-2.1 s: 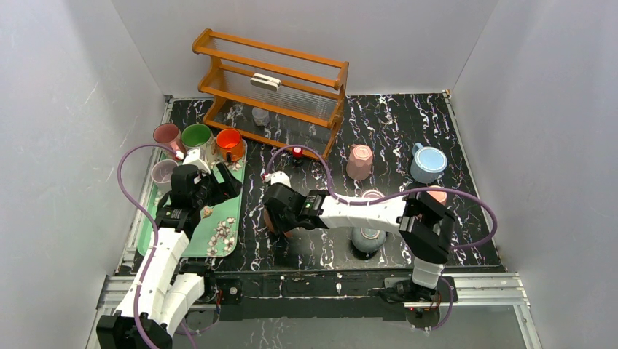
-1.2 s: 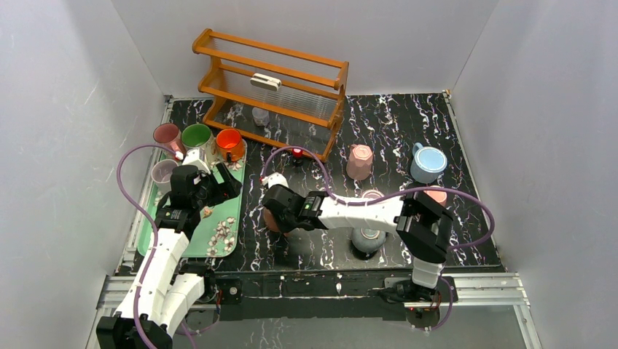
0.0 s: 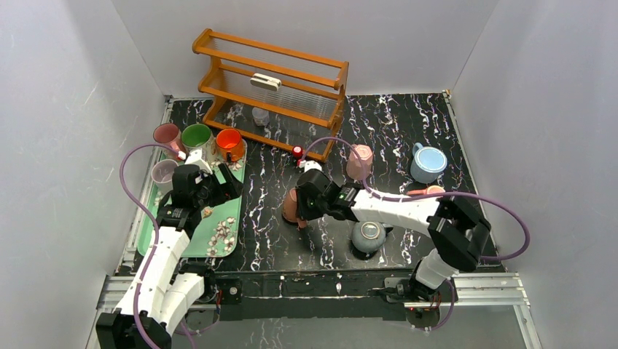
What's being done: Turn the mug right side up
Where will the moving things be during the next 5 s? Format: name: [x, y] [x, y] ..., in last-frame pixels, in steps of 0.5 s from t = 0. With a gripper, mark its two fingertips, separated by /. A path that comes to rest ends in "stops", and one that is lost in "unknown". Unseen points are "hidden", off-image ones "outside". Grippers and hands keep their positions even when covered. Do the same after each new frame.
pink floral mug: [295, 205] [295, 178] [289, 151] [278, 145] [268, 146] [265, 145] [269, 145] [266, 143] [241, 153] hidden [204, 169]
robot's left gripper: [224, 192]/[243, 184] [237, 189]/[254, 181] [261, 171]/[264, 167] [272, 172]/[268, 173] [275, 172]/[272, 173] [274, 171]/[273, 172] [276, 172]/[275, 172] [276, 167]/[277, 167] [247, 176]/[249, 175] [220, 190]/[222, 189] [217, 197]/[219, 196]
robot's right gripper: [296, 214]/[301, 213] [296, 189]/[300, 188] [291, 165]/[294, 164] [282, 162]/[283, 161] [272, 166]/[273, 165] [270, 164]/[271, 163] [272, 166]/[275, 164] [291, 168]/[300, 164] [302, 183]/[318, 181] [310, 185]/[328, 183] [320, 186]/[336, 182]

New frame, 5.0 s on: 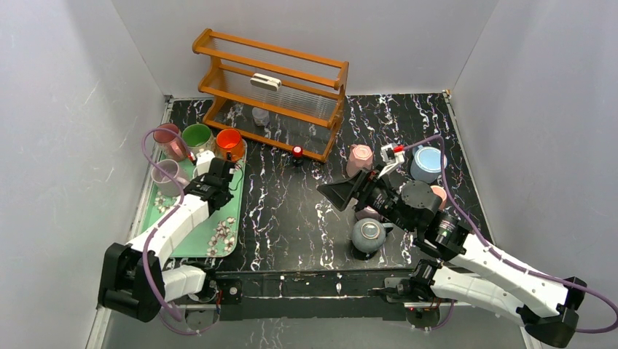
robot's left gripper: [217, 197]/[219, 196] [214, 189]/[216, 188] [210, 190]/[212, 189] [208, 190]/[210, 189] [207, 186]/[209, 185] [210, 181]/[214, 178] [208, 184]/[220, 177] [202, 172]/[226, 159] [227, 178]/[249, 170] [243, 181]/[264, 177] [242, 182]/[264, 178]
robot's right gripper: [320, 186]/[336, 182] [318, 186]/[335, 182] [320, 185]/[336, 182] [322, 186]/[340, 183] [326, 186]/[343, 184] [329, 187]/[346, 185] [330, 191]/[348, 188] [340, 195]/[365, 195] [344, 213]/[372, 215] [351, 227]/[378, 232] [339, 225]/[365, 231]

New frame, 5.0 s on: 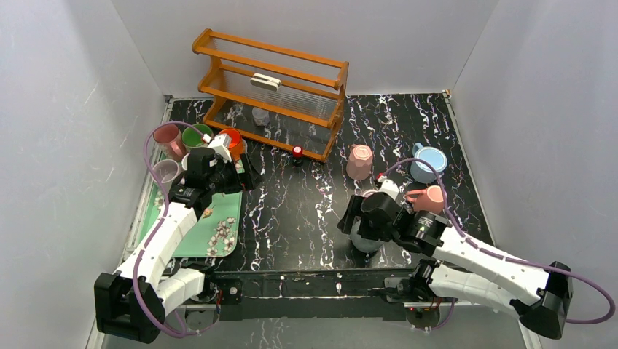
round gray mug: [367, 236] [368, 236] [350, 230] [335, 225] [330, 221] [330, 222] [329, 222] [312, 225] [309, 223] [305, 221] [303, 218]
robot's right gripper: [339, 225]/[365, 231] [358, 222]/[386, 230] [355, 229]/[382, 236] [322, 226]/[346, 228] [323, 227]/[346, 215] [329, 230]/[347, 211] [332, 240]/[346, 218] [325, 234]/[330, 224] [322, 234]/[327, 225] [321, 229]/[324, 224] [317, 226]/[320, 221]

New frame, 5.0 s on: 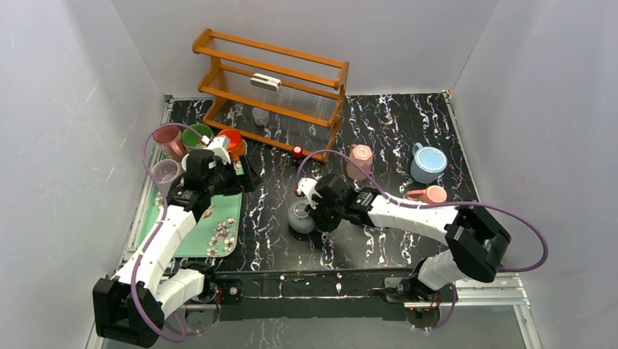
round gray mug: [303, 218] [306, 201] [304, 167] [296, 150] [285, 142] [276, 144] [276, 145] [276, 147] [279, 147] [276, 148] [259, 149]
robot's left gripper: [242, 184]/[263, 180] [250, 182]/[269, 177] [267, 173]/[276, 171] [275, 173]/[276, 171] [278, 173]/[277, 173] [287, 180]/[283, 184] [291, 187]/[291, 188] [293, 183]/[292, 185] [292, 180]/[291, 181] [290, 177]/[290, 178] [269, 173]/[271, 173]
robot's right gripper: [317, 226]/[320, 221] [315, 214]/[319, 211] [309, 185]/[314, 183] [300, 171]/[303, 169] [289, 164]/[292, 162] [280, 170]/[281, 167] [280, 171]/[281, 168] [284, 173]/[284, 170] [285, 172]/[286, 169] [298, 179]/[303, 168] [313, 186]/[324, 171]

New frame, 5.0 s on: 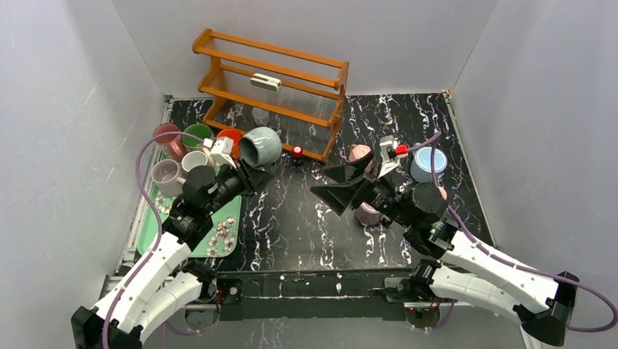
round gray mug: [261, 148] [240, 166] [233, 173] [225, 177] stops
mauve textured mug: [370, 207] [370, 207] [370, 207] [370, 207] [370, 207] [370, 207] [370, 207] [370, 207] [370, 207] [370, 207] [355, 208]
robot's left gripper: [272, 173]/[274, 173] [243, 190]/[246, 190] [235, 195]/[237, 195] [227, 198]/[229, 197] [228, 199]/[231, 199] [224, 191]/[233, 189] [224, 180]/[241, 176] [237, 177]/[261, 173] [244, 183]/[267, 183] stops
robot's right gripper: [313, 185]/[323, 169] [322, 190]/[338, 176] [332, 191]/[349, 176] [337, 192]/[353, 178] [337, 194]/[354, 181] [337, 195]/[356, 184] [347, 195]/[371, 190] [350, 201]/[378, 200] [361, 198]/[389, 201] [358, 201]/[385, 204] [348, 213]/[368, 212]

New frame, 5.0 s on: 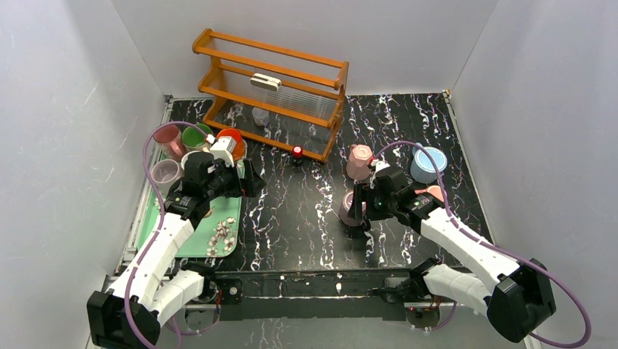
mauve textured mug: [353, 208] [352, 204] [352, 199] [353, 198] [354, 195] [348, 186] [339, 169] [329, 161] [321, 150] [315, 148] [310, 150]
robot's left gripper: [244, 181]/[266, 182] [244, 182]/[266, 182] [244, 182]/[266, 182] [244, 182]/[266, 182] [244, 182]/[266, 182] [244, 182]/[267, 182] [261, 180]/[276, 179] [275, 173]/[280, 175] [289, 178]/[291, 183] [304, 183]/[305, 186] [316, 185]/[317, 188]
robot's right gripper: [348, 213]/[368, 212] [354, 213]/[366, 212] [356, 212]/[367, 211] [356, 213]/[365, 211] [359, 210]/[363, 210] [352, 204]/[356, 203] [339, 190]/[343, 189] [327, 180]/[329, 179] [320, 172]/[321, 171] [314, 170]/[315, 169] [310, 174]/[311, 172]

